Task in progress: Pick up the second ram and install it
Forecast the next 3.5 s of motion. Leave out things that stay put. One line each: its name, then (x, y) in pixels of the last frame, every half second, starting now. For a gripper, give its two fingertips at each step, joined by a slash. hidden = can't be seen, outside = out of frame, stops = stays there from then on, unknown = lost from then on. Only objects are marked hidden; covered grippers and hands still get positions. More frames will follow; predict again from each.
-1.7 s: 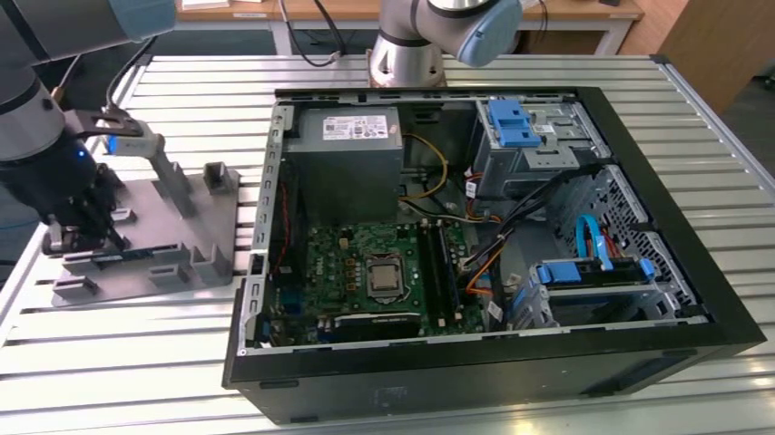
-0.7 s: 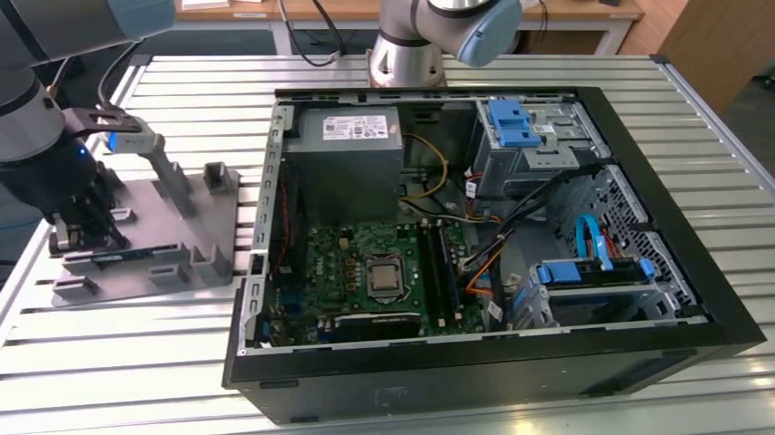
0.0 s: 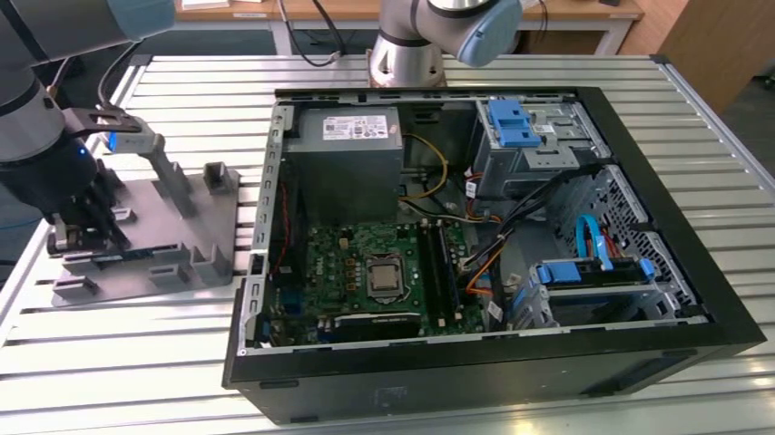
gripper: (118, 246)/(117, 252) (119, 240)/(116, 258) (121, 243)/(118, 260) (124, 244)/(122, 261) stops

